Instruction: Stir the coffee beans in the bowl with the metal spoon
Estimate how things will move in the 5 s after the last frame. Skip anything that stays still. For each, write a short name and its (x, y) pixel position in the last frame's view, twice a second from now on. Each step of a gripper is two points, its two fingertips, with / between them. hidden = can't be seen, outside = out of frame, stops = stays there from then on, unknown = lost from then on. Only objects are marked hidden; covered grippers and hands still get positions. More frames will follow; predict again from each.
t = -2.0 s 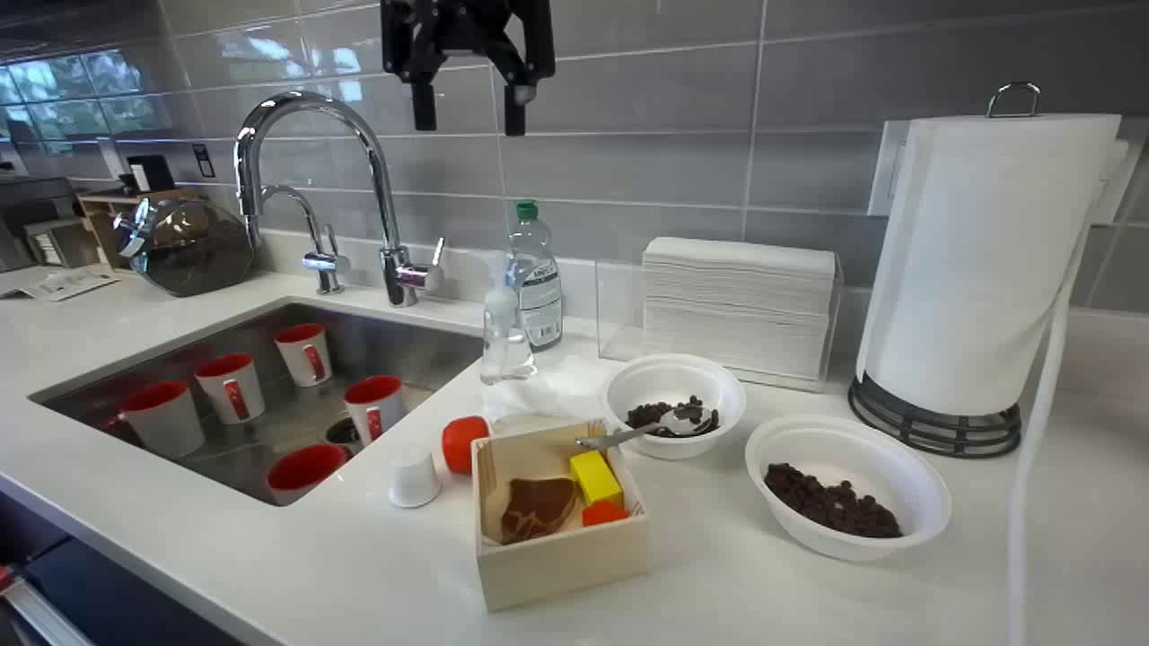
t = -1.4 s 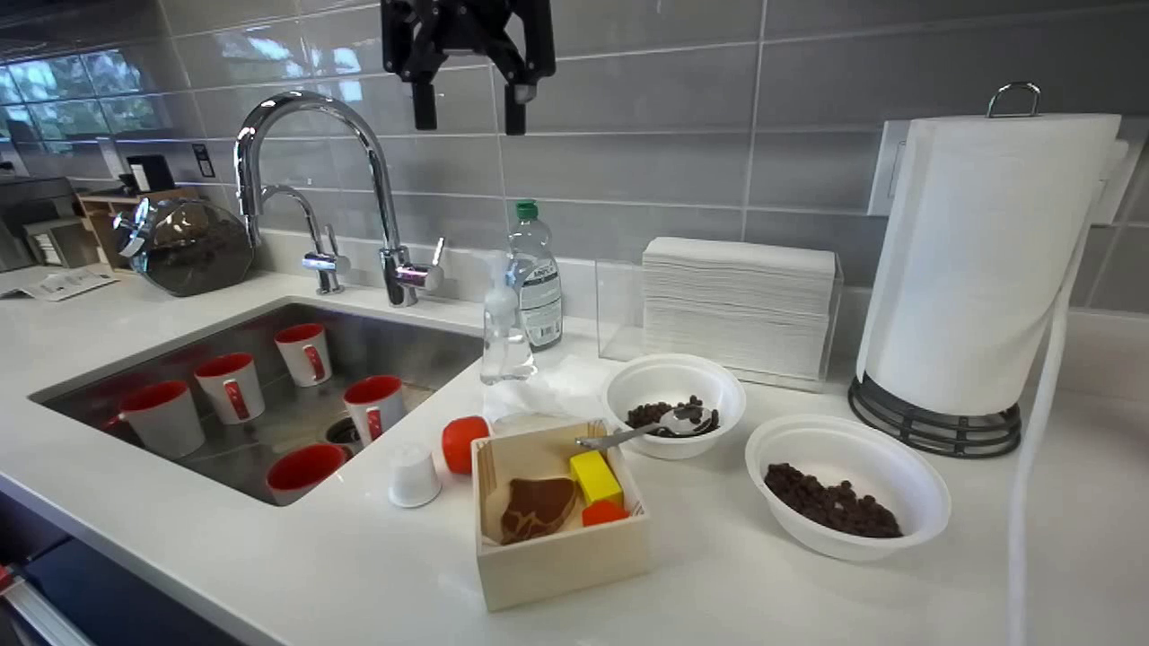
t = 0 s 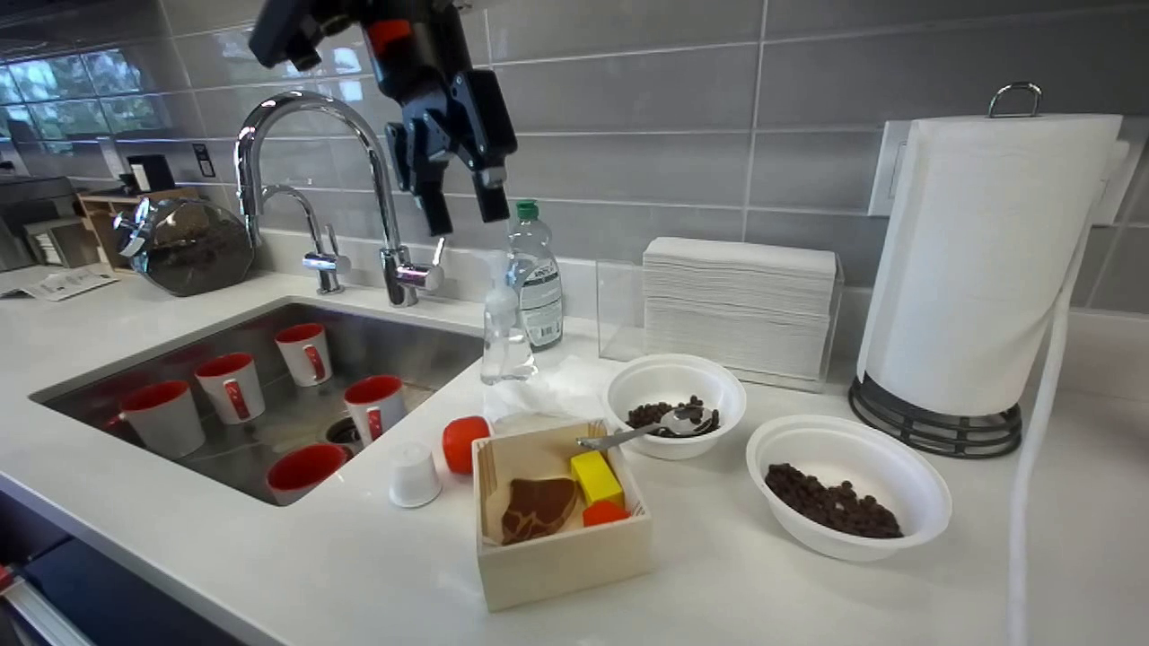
metal spoon: (644, 431) (644, 431) (644, 431) (644, 431) (646, 430) (650, 427) (700, 420) (700, 393) (684, 421) (679, 431) (696, 399)
white bowl with a few coffee beans: (673, 406) (673, 406) (673, 406) (673, 406) (673, 406) (673, 406) (747, 406) stops
white bowl with many coffee beans: (846, 486) (846, 486) (846, 486) (846, 486) (846, 486) (846, 486) (880, 508) stops
gripper: (498, 221)/(446, 236) (581, 287)/(537, 318) (586, 371)/(552, 412) (604, 404)/(567, 440) (621, 410)/(584, 443) (627, 431)/(604, 449) (626, 446)/(624, 447) (632, 421)/(630, 422) (589, 403)/(587, 404) (583, 468)/(581, 466) (608, 380)/(606, 378)

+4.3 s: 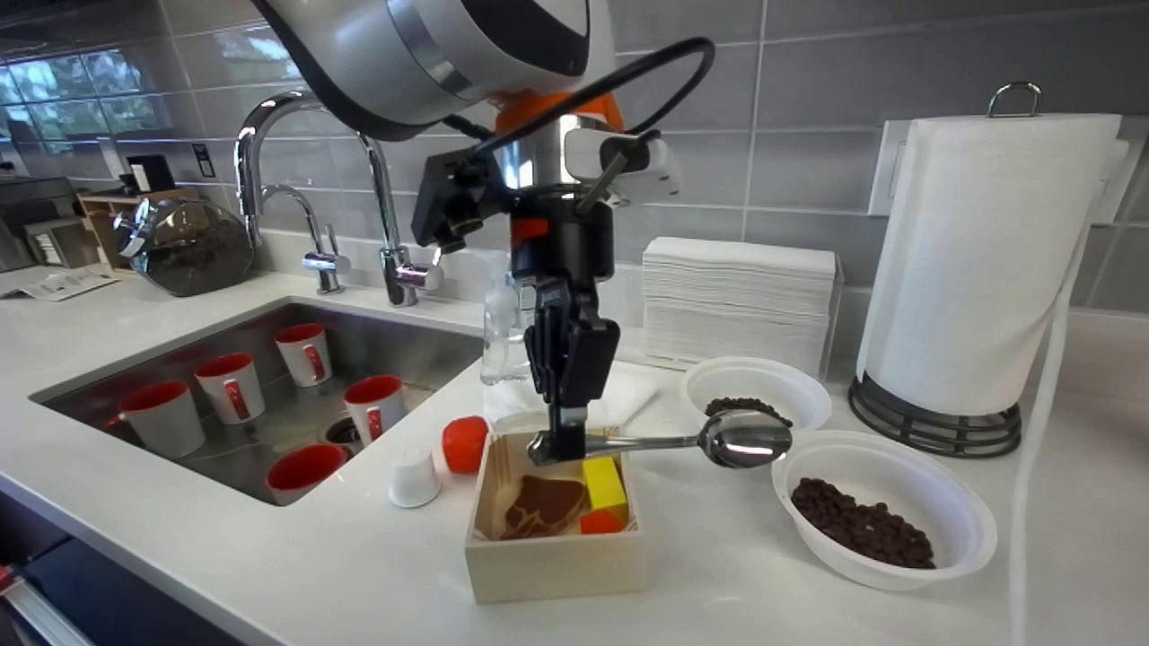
metal spoon: (673, 441) (690, 410) (707, 378) (731, 376) (761, 416) (771, 436) (771, 470) (780, 490) (762, 489) (779, 476) (785, 487)
white bowl with many coffee beans: (882, 510) (882, 510) (882, 510) (882, 510) (882, 510) (874, 506) (858, 502) (865, 523) (857, 522) stops
gripper: (571, 458)/(569, 457) (606, 410)/(604, 407) (605, 352)/(603, 349) (625, 376)/(624, 372) (665, 412)/(663, 408) (679, 425)/(678, 421) (685, 458)/(683, 454) (691, 462)/(689, 459) (660, 461)/(658, 458) (679, 444)/(677, 441) (700, 465)/(697, 462)

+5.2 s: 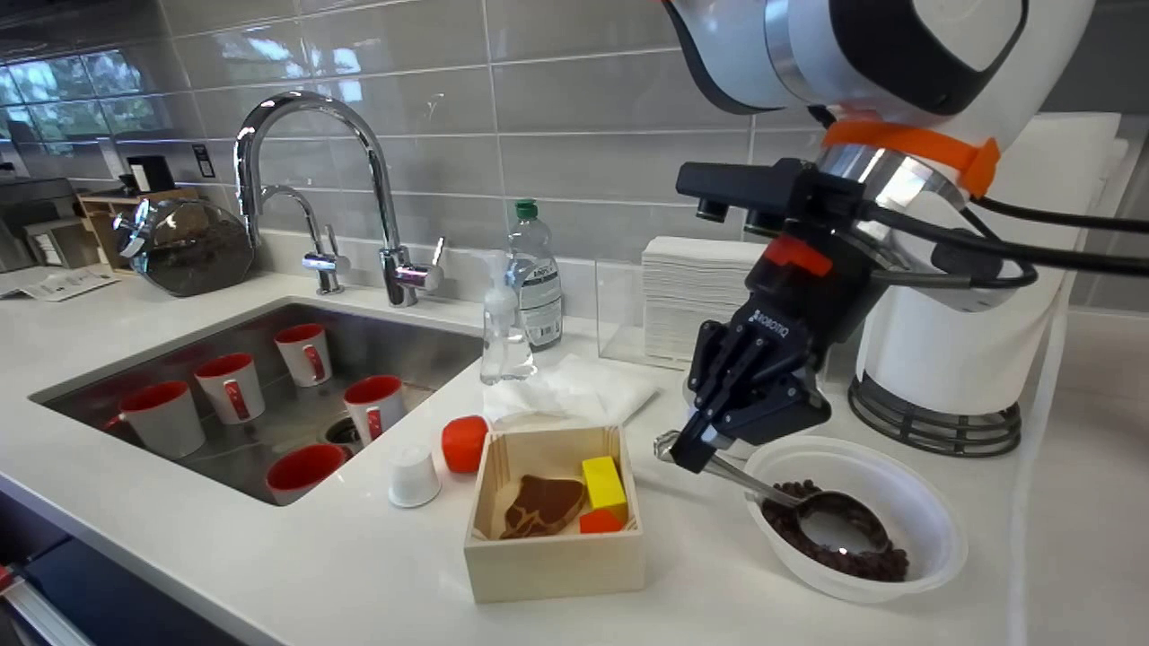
metal spoon: (783, 495) (781, 484) (780, 472) (773, 469) (754, 475) (750, 450) (785, 460) (785, 490) (743, 463) (732, 446) (722, 429)
white bowl with a few coffee beans: (754, 411) (751, 404) (747, 397) (744, 392) (740, 390) (734, 384) (734, 384) (732, 383) (704, 373) stops
white bowl with many coffee beans: (853, 519) (847, 508) (841, 497) (836, 490) (831, 488) (823, 474) (833, 469) (838, 472) (781, 450) stops
gripper: (686, 470)/(684, 467) (657, 447)/(654, 444) (684, 442)/(681, 439) (703, 471)/(700, 468) (674, 466)/(670, 463) (680, 444)/(677, 442) (717, 470)/(713, 468) (716, 500)/(712, 498) (679, 470)/(675, 468) (674, 446)/(671, 444) (640, 436)/(637, 434)

